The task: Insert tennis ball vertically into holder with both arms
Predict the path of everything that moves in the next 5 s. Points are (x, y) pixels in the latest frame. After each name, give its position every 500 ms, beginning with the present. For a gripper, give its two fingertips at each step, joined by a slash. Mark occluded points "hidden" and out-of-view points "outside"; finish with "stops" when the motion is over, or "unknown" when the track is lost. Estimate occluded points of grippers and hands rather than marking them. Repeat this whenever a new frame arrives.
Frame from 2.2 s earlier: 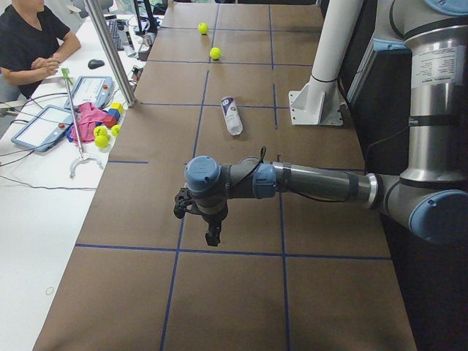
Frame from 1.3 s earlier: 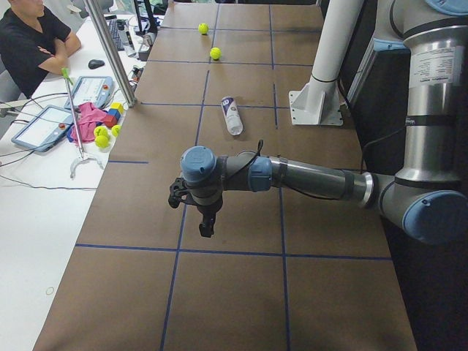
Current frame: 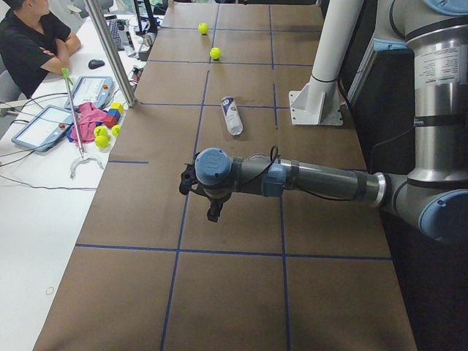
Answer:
robot's left gripper: (217, 215)/(225, 190) (208, 185)/(223, 166) (198, 141)/(217, 131) (212, 109)/(229, 103) (223, 93)/(239, 90) (216, 94)/(232, 94) (215, 99)/(232, 99) (222, 103)/(238, 103) stops

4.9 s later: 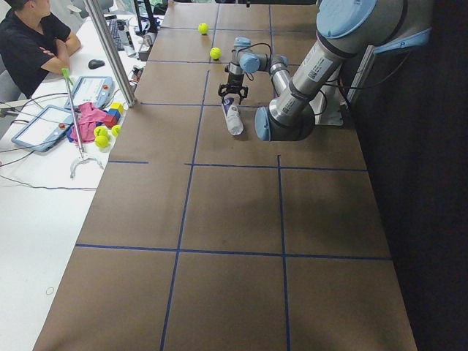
clear tennis ball can: (232, 116) (232, 116) (232, 116) (232, 116) (232, 112) (232, 106) (233, 90) (234, 80) (234, 82) stops
robot's left gripper: (223, 105)/(239, 106) (221, 106)/(236, 108) (221, 108)/(236, 110) (222, 109)/(236, 111) (223, 109)/(234, 111) (223, 97)/(234, 99) (223, 76)/(234, 78) (226, 61)/(238, 60) (227, 63)/(239, 61) (227, 72)/(238, 70) (228, 76)/(239, 75)
robot's right gripper: (247, 10)/(242, 6) (247, 10)/(243, 6) (247, 10)/(243, 6) (247, 10)/(243, 6) (247, 10)/(243, 7) (247, 10)/(243, 7) (243, 10)/(239, 7) (239, 9)/(236, 6) (230, 11)/(230, 7) (225, 22)/(225, 16) (221, 32)/(220, 26)

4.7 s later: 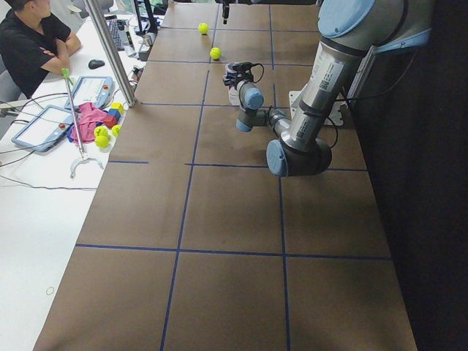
yellow tennis ball: (215, 53) (215, 53) (215, 53) (215, 53) (215, 53) (217, 53) (220, 52) (225, 53) (234, 61) (236, 75) (237, 90)
robot's right gripper: (224, 26)/(223, 20) (219, 37)/(218, 30) (213, 50)/(212, 42) (214, 60)/(213, 50) (215, 62)/(214, 54) (212, 58)/(211, 52) (211, 55)/(213, 51) (222, 57)/(226, 56) (232, 65)/(235, 62) (233, 67)/(236, 64) (235, 69)/(239, 65)

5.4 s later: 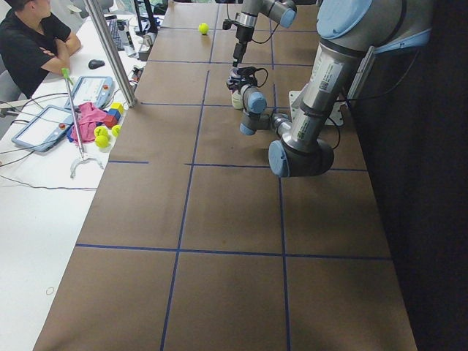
yellow tennis ball: (203, 29) (203, 29) (203, 29) (203, 29) (203, 29) (203, 29) (203, 29) (208, 29) (215, 29) (221, 32) (227, 44)
robot's right gripper: (234, 68)/(238, 64) (223, 56)/(226, 50) (209, 34)/(210, 25) (203, 25)/(201, 17) (202, 28)/(199, 20) (202, 30)/(200, 23) (205, 34)/(202, 26) (202, 34)/(200, 28) (199, 29)/(199, 24) (223, 37)/(225, 34) (232, 51)/(235, 50)

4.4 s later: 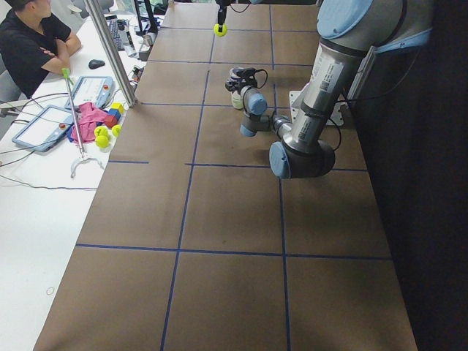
yellow tennis ball: (220, 29) (226, 41) (231, 54) (235, 68) (238, 87) hidden hidden hidden (238, 94) stops
robot's left gripper: (229, 81)/(244, 78) (229, 81)/(245, 78) (229, 81)/(245, 78) (229, 80)/(244, 78) (229, 78)/(245, 76) (231, 82)/(247, 79) (233, 91)/(250, 88) (224, 87)/(241, 83) (199, 92)/(215, 85) (170, 114)/(184, 106) (144, 162)/(156, 148)
robot's right gripper: (218, 34)/(220, 31) (231, 48)/(234, 46) (233, 61)/(236, 58) (234, 67)/(237, 64) (235, 67)/(239, 63) (234, 65)/(238, 62) (225, 56)/(230, 53) (216, 48)/(223, 45) (210, 40)/(213, 34) (204, 28)/(204, 20) (202, 15)/(200, 8)

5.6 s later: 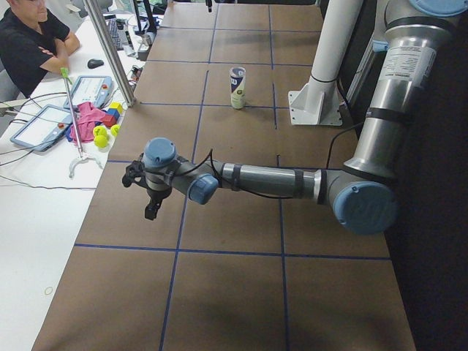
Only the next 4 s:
robot's left gripper: (154, 216)/(165, 195) (168, 247)/(178, 224) (186, 248)/(191, 222) (218, 250)/(218, 223) (228, 256)/(229, 229) (219, 257)/(223, 231) (220, 253)/(224, 227) (223, 249)/(226, 223) (224, 249)/(227, 223)
robot's right gripper: (210, 15)/(207, 9) (215, 12)/(213, 6) (221, 13)/(220, 7) (224, 9)/(222, 4) (232, 8)/(231, 3) (237, 9)/(234, 3) (237, 9)/(234, 3) stops

